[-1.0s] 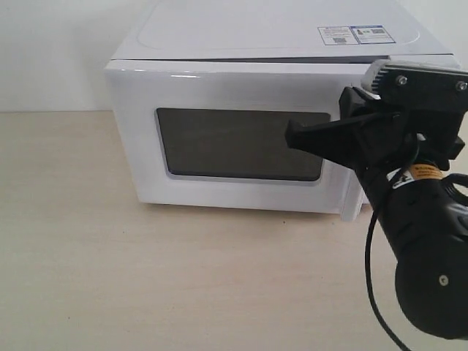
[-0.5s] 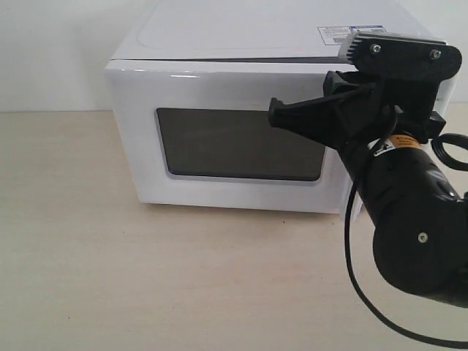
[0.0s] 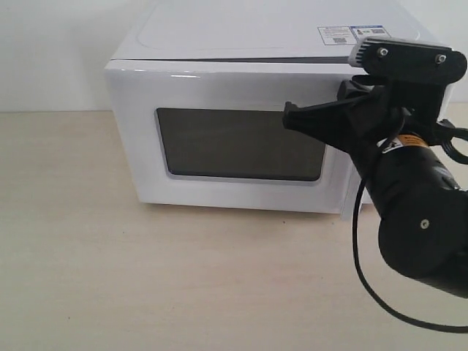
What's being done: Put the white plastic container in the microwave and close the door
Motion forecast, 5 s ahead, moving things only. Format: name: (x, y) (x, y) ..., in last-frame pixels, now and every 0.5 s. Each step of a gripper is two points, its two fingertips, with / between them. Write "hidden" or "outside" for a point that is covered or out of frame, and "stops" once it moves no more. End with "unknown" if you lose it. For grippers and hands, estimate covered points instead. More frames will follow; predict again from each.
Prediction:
robot's right gripper: (345, 89)/(345, 89) (324, 95)/(324, 95) (324, 94)/(324, 94) (353, 72)/(354, 72) (404, 26)/(405, 26) (430, 14)/(431, 14) outside outside outside outside outside

